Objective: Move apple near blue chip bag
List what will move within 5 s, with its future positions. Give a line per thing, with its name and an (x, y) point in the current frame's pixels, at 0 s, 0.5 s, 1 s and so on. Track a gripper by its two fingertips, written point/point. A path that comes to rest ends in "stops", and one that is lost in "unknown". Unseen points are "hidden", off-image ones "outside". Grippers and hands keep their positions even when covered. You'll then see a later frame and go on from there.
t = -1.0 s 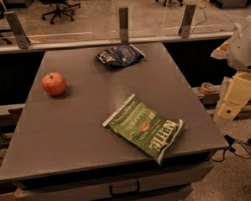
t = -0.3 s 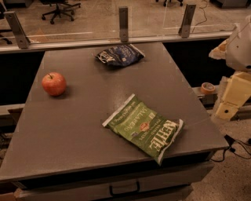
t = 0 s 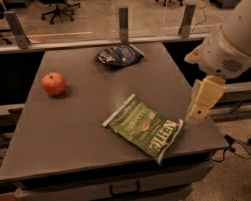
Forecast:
red apple: (54, 84) (54, 84) (54, 84) (54, 84) (54, 84) (54, 84) (54, 84) (54, 84) (53, 84) (55, 81) (57, 77)
robot gripper: (191, 121)/(186, 59) (152, 113)/(147, 54) (128, 107)/(122, 46) (100, 107)/(101, 52) (68, 109)/(73, 59) (49, 106)/(60, 62) (44, 101)/(60, 64) (45, 100)/(60, 70) (46, 95)/(55, 77) (49, 90)/(56, 73) (51, 86)/(58, 69)

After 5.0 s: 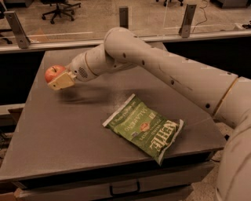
red apple: (57, 77) (59, 76) (78, 67) (99, 59) (115, 57) (130, 54) (136, 59) (133, 62) stops
robot gripper: (51, 86)/(58, 69) (53, 86)/(60, 68) (71, 77)/(78, 60) (92, 68)/(98, 52) (108, 66)/(113, 51) (123, 63)/(128, 49) (129, 66)/(134, 53) (126, 70)/(131, 55) (124, 74)/(132, 51) (131, 67)/(144, 42) (142, 49)/(161, 19)

